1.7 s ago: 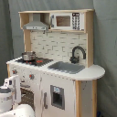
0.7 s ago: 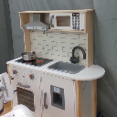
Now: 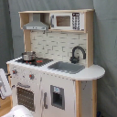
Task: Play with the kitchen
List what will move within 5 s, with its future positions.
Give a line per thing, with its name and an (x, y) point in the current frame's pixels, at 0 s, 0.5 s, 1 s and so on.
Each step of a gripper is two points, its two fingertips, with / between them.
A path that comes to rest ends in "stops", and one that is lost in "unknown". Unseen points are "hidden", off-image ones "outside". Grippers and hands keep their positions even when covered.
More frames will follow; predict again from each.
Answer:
gripper: (11, 76)/(15, 86) (9, 74)/(14, 83) (8, 73)/(14, 82) (7, 74)/(13, 81) (6, 75)/(13, 80) (7, 75)/(14, 79) (10, 75)/(17, 79) (12, 77)/(19, 79) (15, 79)/(24, 81) (21, 78)/(30, 79) (26, 76)/(34, 78)

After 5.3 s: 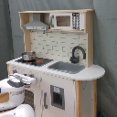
gripper: (26, 75)/(34, 77) (30, 76)/(33, 77) (32, 77)/(32, 77) (32, 77)/(32, 77) (32, 77)/(32, 77) (32, 77)/(32, 77) (32, 77)/(32, 77) (31, 77)/(31, 77) (31, 76)/(31, 76) (30, 74)/(32, 79) (27, 74)/(30, 84)

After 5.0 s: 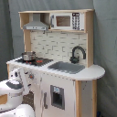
gripper: (27, 74)/(30, 84) (23, 69)/(26, 79) (18, 64)/(21, 74) (16, 58)/(19, 68) (14, 52)/(18, 62) (15, 47)/(18, 58) (17, 43)/(18, 54) (18, 40)/(19, 51) (18, 39)/(18, 49) (19, 39)/(18, 50) (20, 41)/(18, 51)

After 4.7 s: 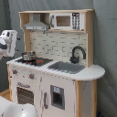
gripper: (19, 40)/(18, 50) (20, 41)/(17, 51) (20, 43)/(17, 52) (23, 44)/(18, 53) (25, 47)/(19, 55) (27, 51)/(20, 58) (28, 53)/(21, 59) (27, 53)/(20, 59) (27, 52)/(20, 58) (26, 53)/(19, 59) (27, 54)/(20, 60)

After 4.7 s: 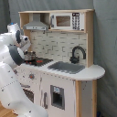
small steel pot: (29, 56) (29, 56) (29, 56) (29, 56) (29, 56) (29, 55) (29, 55) (31, 55) (34, 56) (35, 57) (37, 57)
gripper: (26, 53)/(19, 59) (27, 55)/(20, 60) (27, 55)/(20, 60) (26, 58)/(23, 60) (25, 59)/(25, 59) (24, 58)/(24, 58) (23, 57)/(23, 57) (25, 57)/(25, 57) (28, 58)/(28, 58) (29, 59)/(29, 59) (31, 60)/(31, 60)

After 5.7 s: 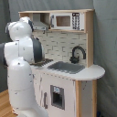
small steel pot: (38, 58) hidden hidden hidden hidden hidden hidden hidden (65, 65) (66, 66) (66, 69)
gripper: (32, 60)/(32, 60) (33, 61)/(33, 61) (34, 61)/(34, 61) (36, 62)/(36, 62) (40, 62)/(40, 62) (49, 63)/(49, 63) (57, 66)/(57, 66) (58, 67)/(58, 67) (59, 69)/(59, 69) (60, 69)/(60, 69) (63, 66)/(57, 71)

